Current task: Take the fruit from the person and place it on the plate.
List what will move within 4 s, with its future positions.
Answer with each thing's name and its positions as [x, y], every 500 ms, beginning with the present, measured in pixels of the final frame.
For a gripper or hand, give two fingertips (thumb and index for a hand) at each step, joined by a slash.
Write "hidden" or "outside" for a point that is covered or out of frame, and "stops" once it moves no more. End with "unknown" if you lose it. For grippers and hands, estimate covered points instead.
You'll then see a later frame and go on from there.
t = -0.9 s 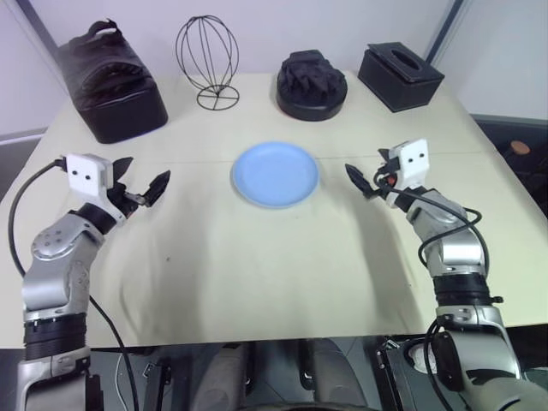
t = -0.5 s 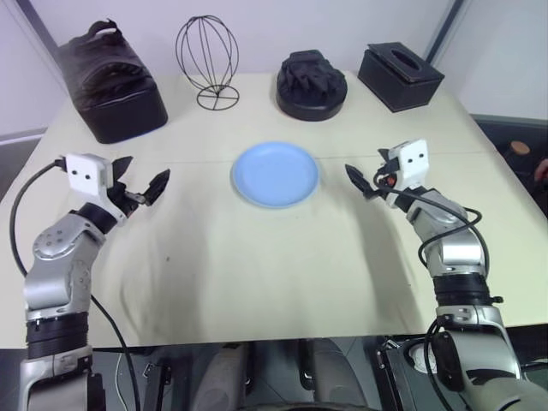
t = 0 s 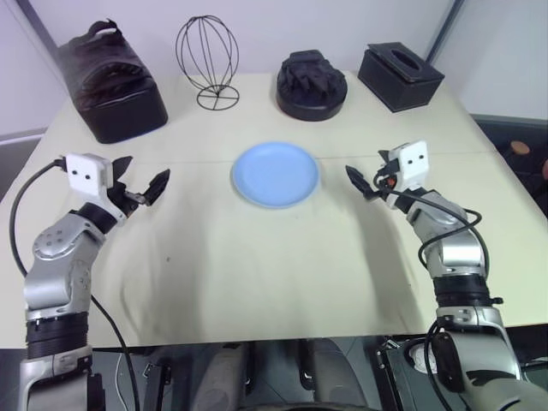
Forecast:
orange fruit: hidden hidden [442, 47] [390, 73] [387, 84] [389, 86] [378, 91] [294, 144] [279, 166]
left gripper: [133, 156]/[170, 169] [133, 158]/[170, 170] [133, 157]/[170, 170] [155, 125]/[187, 146] [177, 112]/[199, 142] [182, 124]/[203, 152] [177, 131]/[199, 158] [175, 167]/[198, 193] [177, 178]/[201, 203]
right gripper: [346, 165]/[378, 151] [346, 165]/[378, 151] [346, 165]/[378, 151] [346, 165]/[378, 151] [374, 128]/[415, 118] [368, 100]/[411, 91] [356, 94]/[396, 84] [278, 150]/[305, 137] [264, 164]/[290, 149]
person's hand: [544, 177]/[546, 184] outside [450, 19]/[406, 45] [406, 45]/[350, 69] [401, 57]/[346, 80] [403, 62]/[345, 82] [394, 45]/[348, 79] [506, 140]/[506, 155] [539, 171]/[546, 177]

